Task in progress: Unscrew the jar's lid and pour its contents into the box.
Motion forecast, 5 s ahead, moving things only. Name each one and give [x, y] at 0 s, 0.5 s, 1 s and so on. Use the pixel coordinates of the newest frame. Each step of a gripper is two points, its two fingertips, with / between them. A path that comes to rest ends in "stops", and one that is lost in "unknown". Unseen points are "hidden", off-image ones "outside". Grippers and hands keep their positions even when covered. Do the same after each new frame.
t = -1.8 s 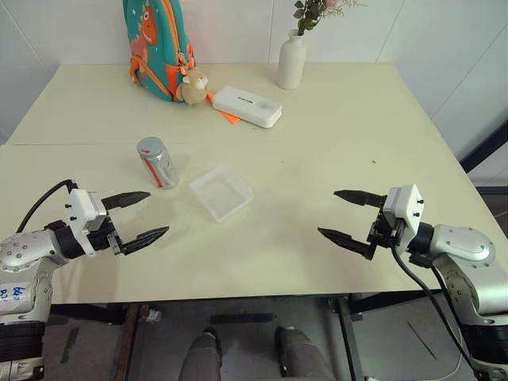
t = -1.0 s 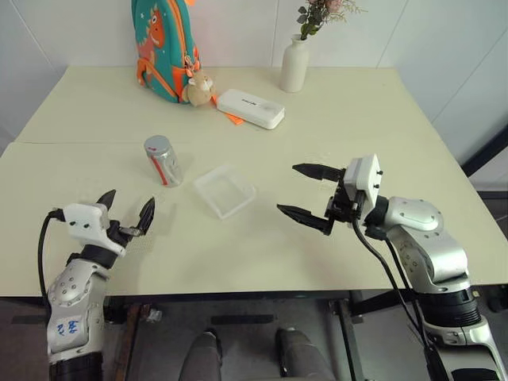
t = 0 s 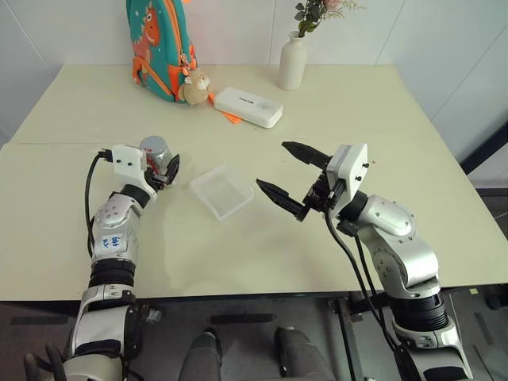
silver jar with red stripe: [160, 163] [158, 152] [192, 167] [226, 183] [227, 183] [234, 186] [230, 189] [223, 190] stops
gray lid with red mark: [153, 146] [149, 135] [187, 148] [224, 162] [225, 161] [232, 164] [228, 167] [221, 167] stops
left gripper: [144, 149]/[179, 154] [141, 144]/[175, 144] [184, 156]/[208, 166] [227, 168]/[240, 188] [228, 168]/[241, 187] [238, 169]/[251, 189] [237, 172]/[247, 194] [233, 173]/[241, 198] stops
right gripper: [281, 144]/[256, 179] [284, 140]/[257, 174] [252, 140]/[225, 173] [221, 141]/[194, 173] [219, 141]/[199, 164] [221, 145]/[209, 169] [224, 144]/[217, 176] [229, 137]/[224, 175] [212, 132]/[203, 175] [210, 149]/[198, 187] [211, 137]/[198, 178]

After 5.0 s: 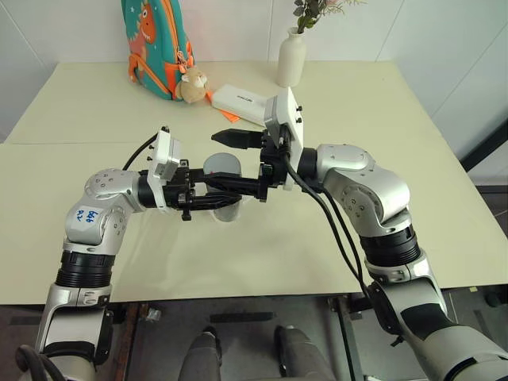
right gripper: [211, 137]/[198, 178] [228, 132]/[218, 174] [222, 133]/[212, 174] [208, 141]/[197, 181] [210, 141]/[198, 181] [279, 138]/[270, 177] [220, 139]/[211, 182] [209, 143]/[199, 182] [220, 144]/[211, 183] [234, 142]/[227, 181] [246, 141]/[238, 178]

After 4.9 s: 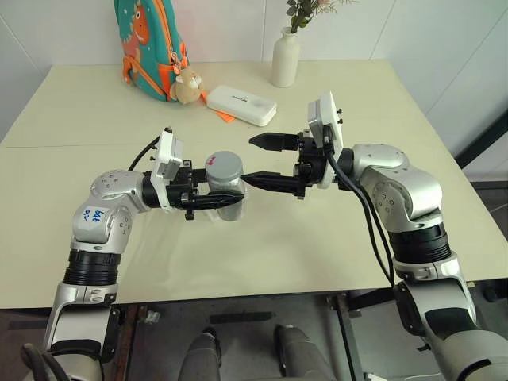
silver jar with red stripe: [227, 188] [227, 188] [227, 189] [227, 189] [226, 192] [215, 186] [204, 172] [184, 156] [164, 141] [179, 135] [194, 124]
gray lid with red mark: [224, 165] [224, 165] [225, 166] [224, 165] [227, 126] [289, 140] [349, 185] [348, 194] [348, 194] hidden hidden
left gripper: [237, 172]/[245, 196] [237, 173]/[245, 196] [237, 173]/[245, 197] [237, 173]/[245, 196] [236, 177]/[243, 200] [225, 171]/[234, 192] [214, 159]/[224, 177] [192, 143]/[204, 159] [168, 130]/[183, 146] [181, 126]/[196, 139] [200, 118]/[214, 122]
right gripper: [248, 141]/[240, 177] [237, 143]/[229, 180] [225, 145]/[219, 182] [216, 148]/[212, 181] [219, 111]/[214, 135] [286, 128]/[275, 143] [357, 172]/[338, 182] [342, 177]/[321, 197] [297, 178]/[283, 211] [290, 175]/[275, 208] [289, 173]/[273, 203]

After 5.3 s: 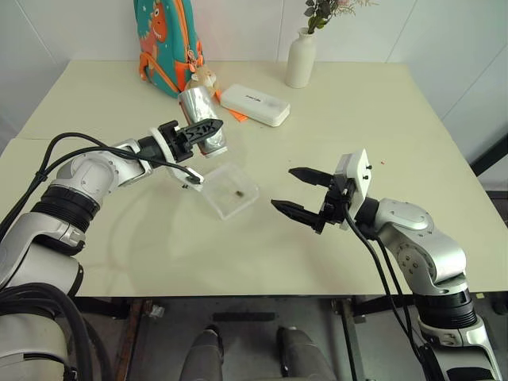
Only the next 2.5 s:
silver jar with red stripe: [202, 121] [179, 129] [135, 138] [102, 151] [97, 162] [91, 163]
left gripper: [210, 117]/[223, 122] [185, 117]/[193, 129] [130, 125]/[150, 136] [88, 140]/[117, 144] [78, 169]/[115, 172] [67, 194]/[103, 194]

